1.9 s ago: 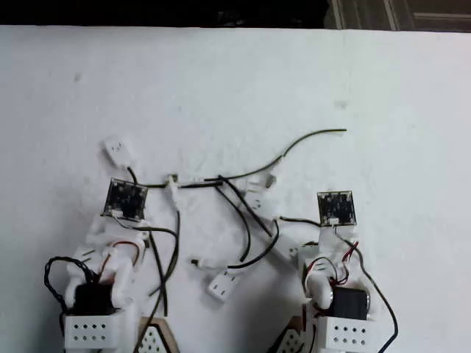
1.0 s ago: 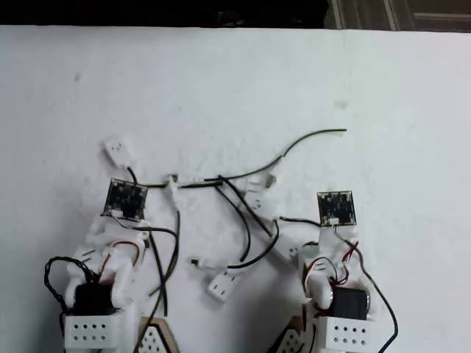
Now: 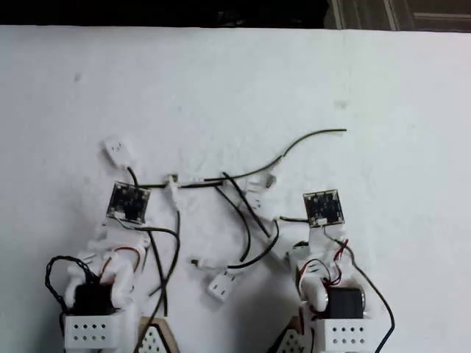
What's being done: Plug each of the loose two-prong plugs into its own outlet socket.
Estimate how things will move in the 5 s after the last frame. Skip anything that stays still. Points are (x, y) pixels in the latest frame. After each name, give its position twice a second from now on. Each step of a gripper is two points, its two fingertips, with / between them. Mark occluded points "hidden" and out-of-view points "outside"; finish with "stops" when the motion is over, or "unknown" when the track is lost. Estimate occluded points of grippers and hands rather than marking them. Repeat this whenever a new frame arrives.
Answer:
white two-prong plug with black cord: (290, 157) (290, 157) (290, 157) (290, 157) (290, 157) (290, 157) (284, 154) (280, 153) (280, 159) (312, 160) (316, 165)
left gripper: (132, 239)/(140, 241) (119, 235)/(128, 236) (109, 232)/(118, 232) (109, 232)/(118, 232) (109, 232)/(118, 232) (109, 232)/(118, 232) (109, 232)/(118, 232) (109, 232)/(118, 232) (109, 233)/(118, 233) (90, 204)/(102, 207) (100, 188)/(115, 191)
right gripper: (289, 254)/(297, 252) (304, 235)/(313, 232) (308, 213)/(321, 211) (275, 184)/(299, 183) (260, 169)/(284, 170) (258, 170)/(280, 172) (261, 173)/(276, 175) (265, 178)/(274, 178) (266, 196)/(277, 195) (288, 198)/(298, 200) (292, 199)/(302, 202)

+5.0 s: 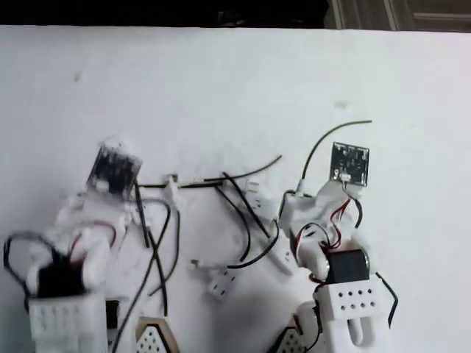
white two-prong plug with black cord: (316, 165) (312, 167) (308, 168) stops
white outlet socket with black cord: (127, 178) (127, 178) (127, 178) (127, 178) (127, 178) (125, 179) (117, 183) (111, 186) stops
white outlet socket with black cord: (147, 238) (147, 238) (147, 238) (147, 238) (147, 238) (144, 237) (135, 240) (130, 249) (129, 257) stops
left gripper: (100, 188)/(115, 191) (109, 182)/(132, 185) (118, 180)/(148, 185) (113, 187)/(143, 194) (114, 186)/(142, 192) (116, 190)/(145, 195) (106, 197)/(132, 203) (102, 197)/(120, 202) (105, 191)/(114, 196) (107, 179)/(116, 184) (113, 174)/(122, 180)
right gripper: (292, 199)/(302, 202) (288, 201)/(298, 204) (285, 202)/(295, 205) stops

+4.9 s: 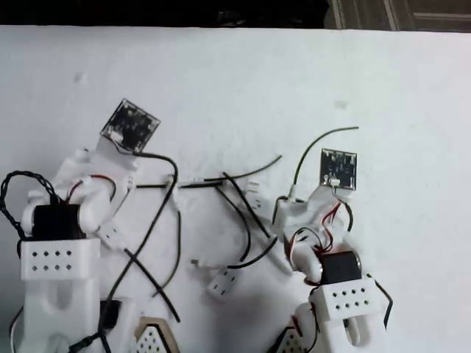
white outlet socket with black cord: (109, 187) (109, 187) (153, 201) (153, 201) (151, 200) (137, 198) (115, 196) (105, 201) (108, 207) (121, 216) (131, 224)
left gripper: (113, 176)/(121, 182) (115, 169)/(125, 174) (109, 157)/(141, 156) (120, 169)/(159, 173) (125, 178)/(162, 184) (124, 179)/(143, 183) (120, 179)/(129, 183) (110, 181)/(119, 189) (105, 187)/(113, 196) (107, 188)/(116, 197) (107, 184)/(119, 196)

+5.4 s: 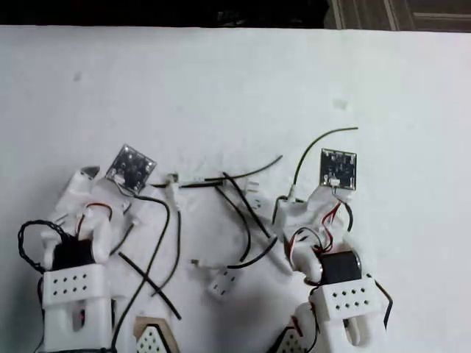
white outlet socket with black cord: (131, 224) (133, 224) (154, 233) stops
left gripper: (100, 168)/(122, 188) (111, 190)/(129, 207) (139, 211)/(150, 222) (138, 211)/(150, 222) (137, 210)/(149, 223) (142, 213)/(154, 227) (147, 217)/(159, 231) (149, 218)/(162, 232) (140, 210)/(152, 223) (145, 213)/(158, 227) (146, 213)/(159, 228)

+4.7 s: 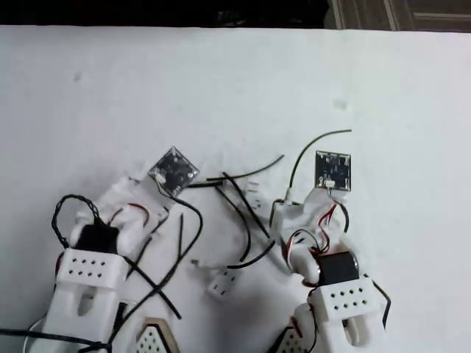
white two-prong plug with black cord: (302, 174) (302, 174) (302, 174) (302, 174) (302, 174) (302, 174) (302, 174) (302, 174) (302, 174) (255, 178) (205, 183)
white outlet socket with black cord: (154, 235) (154, 235) (154, 235) (155, 236) (155, 237) (154, 237) (153, 239) (149, 241) (144, 249) stops
left gripper: (143, 209)/(155, 222) (149, 216)/(162, 232) (144, 204)/(157, 218) (144, 219)/(157, 232) (149, 214)/(162, 227) (154, 209)/(167, 222) (156, 209)/(169, 221) (162, 207)/(175, 220) (150, 219)/(162, 231) (121, 227)/(135, 233) (91, 235)/(108, 234)
right gripper: (281, 207)/(291, 210) (281, 207)/(291, 210) (281, 207)/(291, 210) (281, 207)/(291, 210) (281, 207)/(291, 210) (281, 207)/(291, 210) (281, 207)/(291, 210) (281, 207)/(291, 210) (281, 207)/(291, 210) (243, 213)/(254, 211) (203, 219)/(214, 211)

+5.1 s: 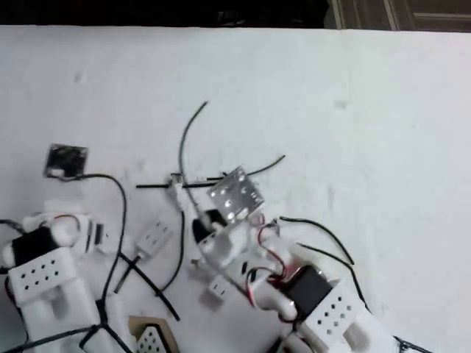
white two-prong plug with black cord: (195, 184) (174, 190) (196, 192) (222, 201) (204, 190) (180, 193) (178, 192) (178, 196) (172, 197) (165, 196) (181, 169)
white outlet socket with black cord: (144, 252) (144, 252) (144, 252) (144, 252) (144, 252) (144, 252) (144, 252) (144, 252) (145, 253) (145, 253) (149, 227)
left gripper: (85, 236)/(102, 235) (118, 199)/(139, 200) (158, 207)/(180, 214) (152, 208)/(197, 204) (77, 192)/(111, 186) (71, 225)/(95, 221) (76, 231)/(99, 227) stops
right gripper: (195, 220)/(206, 211) (175, 230)/(186, 219) (169, 229)/(183, 218) (177, 227)/(188, 216) (163, 217)/(174, 208) (155, 220)/(165, 212) (154, 219)/(164, 211) (155, 226)/(165, 218) (154, 230)/(165, 222) (153, 235)/(164, 226) (161, 207)/(171, 198)

